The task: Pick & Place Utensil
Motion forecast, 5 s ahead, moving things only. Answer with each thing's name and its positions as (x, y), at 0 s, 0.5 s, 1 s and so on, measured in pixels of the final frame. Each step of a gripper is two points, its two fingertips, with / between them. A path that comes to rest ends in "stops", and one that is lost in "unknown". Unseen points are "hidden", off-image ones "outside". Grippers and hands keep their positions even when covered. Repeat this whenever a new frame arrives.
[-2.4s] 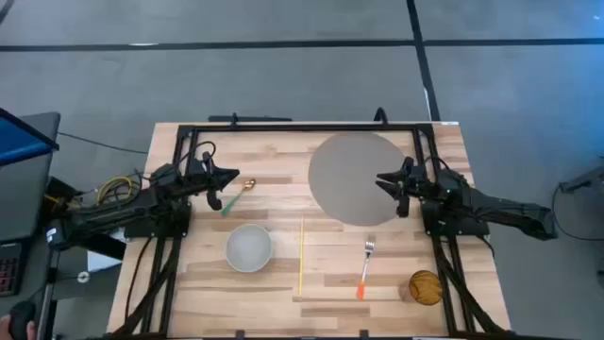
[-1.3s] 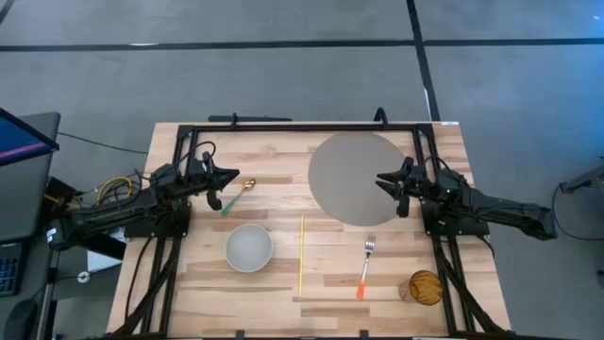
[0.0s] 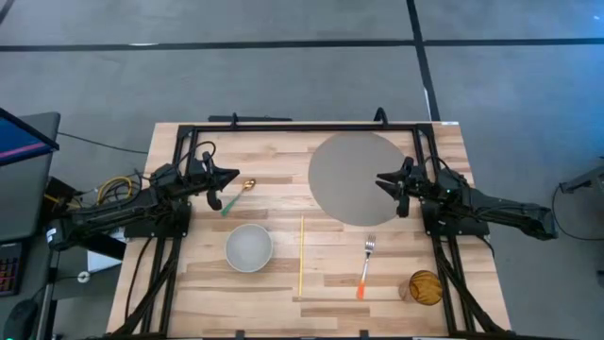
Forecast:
robot's left gripper: (240, 172)/(240, 172) (240, 171)/(240, 172) (239, 172)/(240, 172) (240, 171)/(240, 172) (239, 172)/(240, 172) (240, 171)/(240, 172) (234, 165)/(234, 165) (229, 152)/(230, 155) (249, 133)/(252, 141) (252, 140)/(255, 146) (254, 149)/(257, 155)

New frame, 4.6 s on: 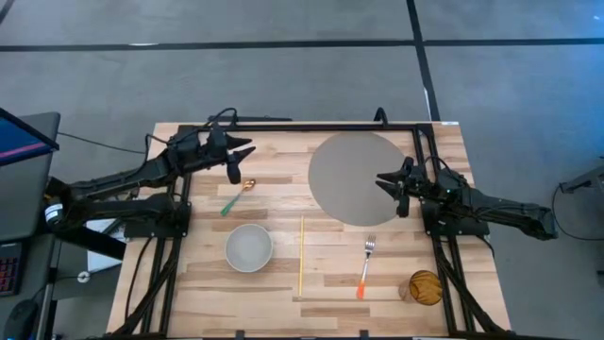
gray bowl: (249, 248) (249, 248) (249, 248) (249, 248) (249, 248) (249, 248) (249, 248) (249, 248) (249, 248) (252, 244) (260, 225)
robot's left gripper: (252, 141)/(255, 147) (254, 149)/(257, 155) (254, 149)/(257, 156) (257, 155)/(258, 162) (255, 156)/(257, 162) (251, 191)/(250, 197) (255, 213)/(255, 218) (255, 216)/(255, 223) (253, 221)/(253, 228) (250, 225)/(250, 229) (263, 205)/(263, 205)
robot's right gripper: (376, 181)/(377, 175) (376, 181)/(377, 175) (377, 179)/(378, 173) (388, 163)/(390, 157) (370, 165)/(371, 158) (338, 166)/(340, 159) (334, 167)/(336, 160) stops

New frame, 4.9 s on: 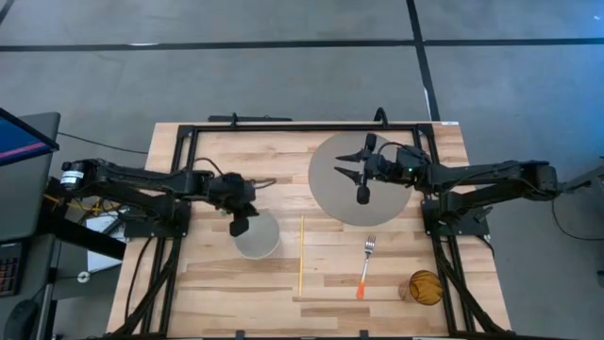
gray bowl: (257, 234) (273, 189) (269, 164) (267, 163) (267, 162) (268, 164) (290, 162) (317, 159) (348, 157) (358, 172) (359, 175)
robot's left gripper: (259, 213)/(259, 214) (266, 172)/(266, 172) (255, 148)/(255, 149) (251, 145)/(252, 145) (252, 145)/(252, 145) (255, 148)/(256, 148) stops
robot's right gripper: (334, 167)/(336, 159) (315, 182)/(314, 168) (283, 187)/(280, 176) (279, 180)/(276, 170) (281, 183)/(278, 173) (281, 180)/(280, 178) (282, 178)/(282, 178) (303, 173)/(303, 173) (334, 171)/(335, 171) (346, 187)/(346, 187) (349, 187)/(350, 185)

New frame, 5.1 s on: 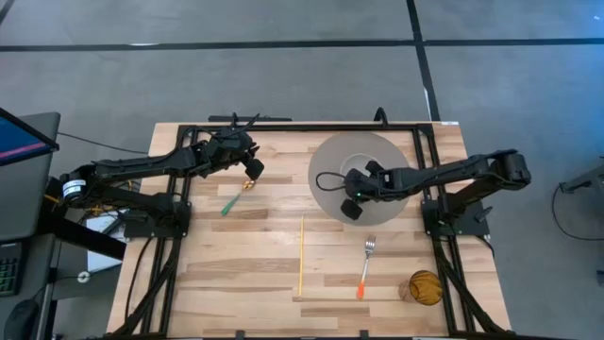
gold spoon with green handle: (238, 197) (238, 197) (238, 197) (238, 197) (238, 197) (238, 197) (238, 197) (243, 197) (264, 176) (268, 163) (268, 163)
robot's left gripper: (256, 144)/(259, 147) (256, 144)/(259, 147) (257, 159)/(259, 162) (238, 186)/(240, 189) (234, 195)/(236, 197) (235, 200)/(237, 202) (234, 196)/(238, 201) (238, 199)/(239, 200) (260, 178)/(261, 178) (265, 164)/(265, 164) (265, 165)/(265, 165)
robot's right gripper: (348, 189)/(350, 187) (351, 192)/(352, 189) (337, 186)/(339, 183) (334, 178)/(335, 175) (333, 167)/(334, 164) (332, 167)/(333, 164) (331, 167)/(333, 164) (329, 162)/(330, 159) (310, 164)/(311, 157) (279, 177)/(277, 169) (267, 169)/(265, 162)

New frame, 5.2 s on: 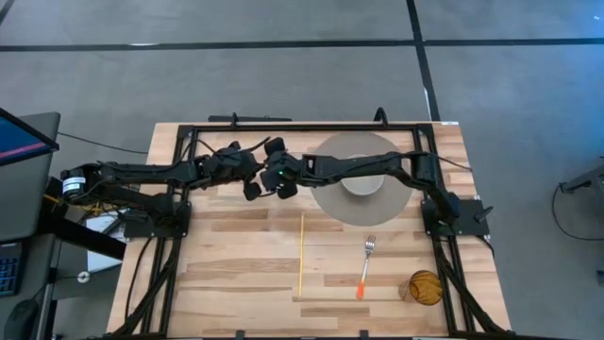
gold spoon with green handle: (268, 163) (269, 165) (269, 165) (269, 165) (269, 164) (270, 163) hidden hidden (357, 153) (351, 162) (353, 164)
robot's left gripper: (264, 166)/(264, 166) (265, 168)/(265, 169) (266, 170)/(266, 171) (267, 171)/(267, 171) (267, 169)/(268, 170) (266, 166)/(267, 170) (257, 156)/(258, 160) stops
robot's right gripper: (266, 167)/(264, 161) (268, 165)/(268, 163) (269, 165)/(268, 164) (269, 166)/(268, 162) (269, 164)/(268, 164) (274, 159)/(274, 159) (298, 128)/(298, 128) (351, 125)/(351, 125) (353, 144)/(353, 144) (345, 158)/(346, 158) (355, 168)/(356, 168)

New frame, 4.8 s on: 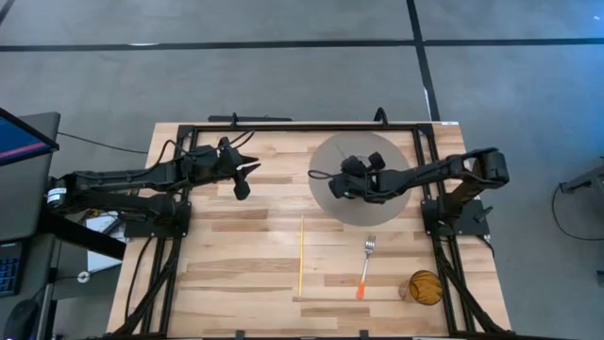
robot's left gripper: (258, 160)/(260, 164) (258, 160)/(260, 164) (258, 160)/(260, 164) (259, 160)/(260, 164) (260, 156)/(262, 160) (264, 175)/(264, 179) stops
robot's right gripper: (347, 163)/(347, 163) (355, 165)/(356, 164) (350, 167)/(354, 164) (336, 156)/(340, 152) (339, 163)/(342, 159) (344, 198)/(348, 196) (350, 229)/(355, 228) (358, 251)/(363, 251) (364, 259)/(370, 259) (367, 262)/(372, 262) (367, 266)/(372, 266)

